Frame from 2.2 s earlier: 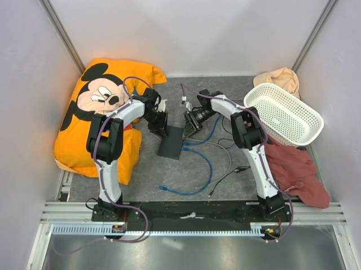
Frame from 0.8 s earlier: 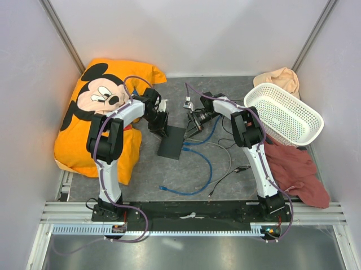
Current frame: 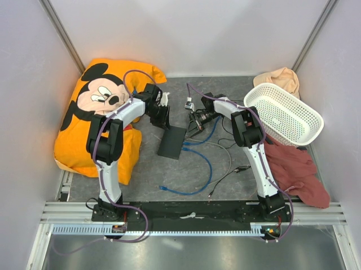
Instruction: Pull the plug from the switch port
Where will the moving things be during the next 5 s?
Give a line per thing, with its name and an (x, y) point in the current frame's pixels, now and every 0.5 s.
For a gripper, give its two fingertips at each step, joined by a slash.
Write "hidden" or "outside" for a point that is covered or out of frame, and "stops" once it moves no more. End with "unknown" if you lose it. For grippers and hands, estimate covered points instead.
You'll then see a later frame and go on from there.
grey ethernet cable: (215, 161) (215, 161) (215, 161) (218, 162) (219, 157) (220, 148) (223, 134) (223, 125) (221, 127) stops
robot's left gripper: (167, 128)/(170, 129) (178, 134)/(178, 134) (179, 131)/(179, 131) (179, 130)/(179, 130) (179, 127)/(179, 127) (176, 127)/(176, 127) (176, 127)/(176, 127) (176, 127)/(176, 127) (176, 127)/(176, 127) (177, 126)/(177, 126) (173, 120)/(173, 120)
robot's right gripper: (186, 138)/(186, 138) (186, 138)/(186, 138) (187, 138)/(187, 138) (193, 138)/(193, 138) (197, 134)/(197, 134) (207, 110)/(207, 110) (223, 97)/(223, 97) (230, 81)/(230, 81) (225, 88)/(235, 80) (200, 104)/(208, 98) (193, 113)/(199, 110)

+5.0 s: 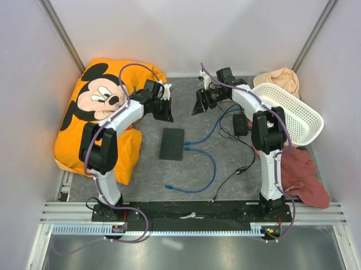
robot's left gripper: (173, 121)/(173, 121) (174, 138)/(174, 138) (175, 138)/(175, 138) (175, 139)/(175, 139) (175, 139)/(175, 139) (175, 139)/(175, 139) (175, 139)/(175, 139) (175, 139)/(175, 139) (175, 139)/(175, 139) (178, 139)/(178, 139) (179, 139)/(179, 139)
robot's right gripper: (192, 114)/(199, 111) (189, 124)/(194, 122) (188, 135)/(192, 135) (183, 140)/(186, 139) (184, 144)/(186, 143) (184, 144)/(186, 144) (184, 144)/(186, 144) (185, 144)/(186, 144) (186, 144)/(186, 144) (189, 144)/(190, 144) (198, 147)/(198, 147)

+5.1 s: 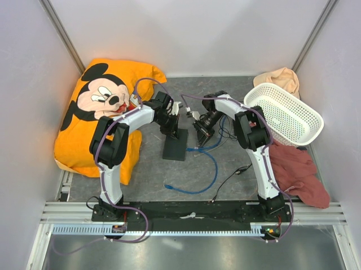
blue ethernet cable: (222, 125) (232, 113) (239, 100) (237, 92) (233, 89) stops
robot's left gripper: (179, 139)/(179, 139) (179, 139)/(179, 139) (179, 139)/(179, 139) (179, 139)/(179, 139) (179, 139)/(179, 139) (181, 146)/(181, 146) (176, 148)/(176, 148) stops
robot's right gripper: (200, 147)/(200, 147) (210, 124)/(210, 124) (219, 97)/(219, 97) (215, 96)/(225, 92) (205, 112)/(212, 107) (194, 145)/(197, 141) (190, 147)/(193, 145) (186, 149)/(189, 148) stops

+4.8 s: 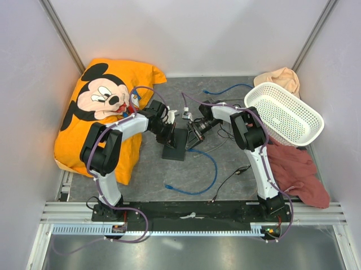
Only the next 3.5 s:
blue ethernet cable: (199, 175) (199, 175) (200, 174) (209, 170) (219, 159) (229, 139) (233, 135) (233, 137)
robot's left gripper: (175, 147)/(175, 147) (175, 147)/(175, 147) (175, 147)/(175, 147) (175, 147)/(175, 147) (175, 146)/(175, 146) (175, 146)/(175, 146) (175, 146)/(175, 146) (175, 136)/(175, 136)
robot's right gripper: (186, 149)/(187, 149) (187, 149)/(188, 150) (188, 150)/(188, 150) (198, 150)/(198, 150) (210, 128)/(210, 128) (224, 103)/(224, 103) (223, 98)/(223, 97) (210, 97)/(222, 87)

